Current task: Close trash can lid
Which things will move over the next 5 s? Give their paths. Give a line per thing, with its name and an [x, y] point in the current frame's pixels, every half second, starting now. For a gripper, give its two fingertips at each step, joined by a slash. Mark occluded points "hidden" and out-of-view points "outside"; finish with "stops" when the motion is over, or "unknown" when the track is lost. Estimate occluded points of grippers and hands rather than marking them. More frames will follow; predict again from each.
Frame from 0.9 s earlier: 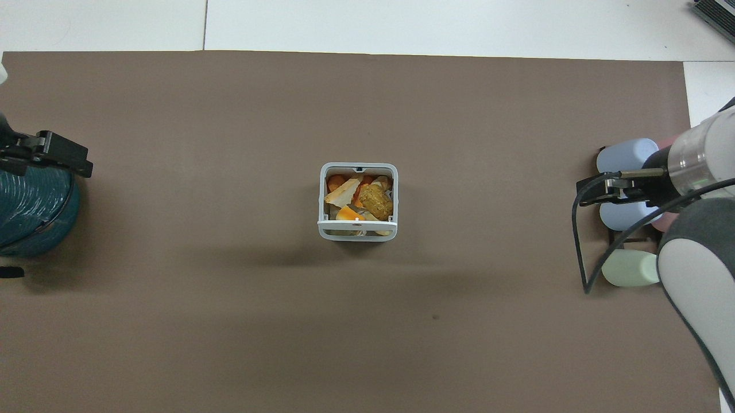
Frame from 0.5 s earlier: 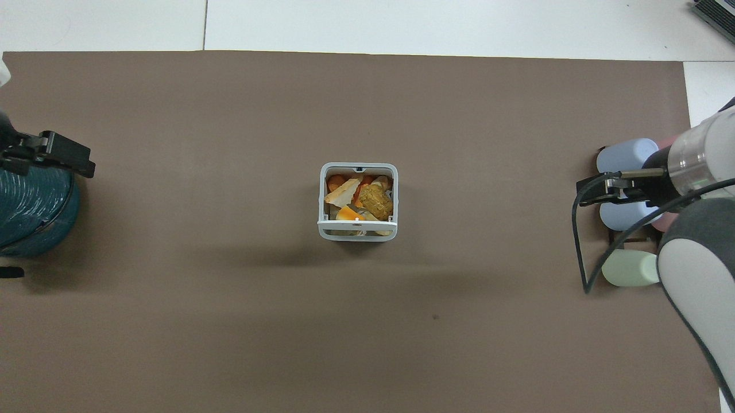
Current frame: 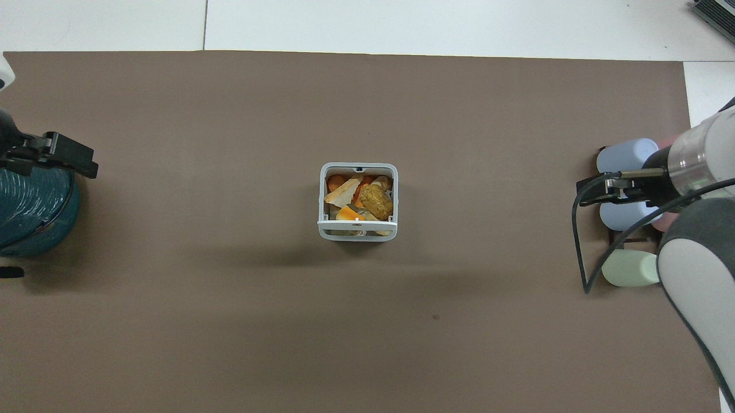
white trash can lid: [357, 229] [357, 229] [357, 229] [358, 211] [358, 202] stops
left gripper: [97, 174]/[97, 165] [273, 239]/[273, 231] [353, 247]/[352, 240] [361, 204]/[359, 197] [354, 182]/[351, 174] [359, 181]/[355, 173] [362, 179]/[359, 171] [372, 176]/[368, 168] [367, 165]/[364, 157] [304, 150]/[302, 141] [220, 139]/[220, 130]

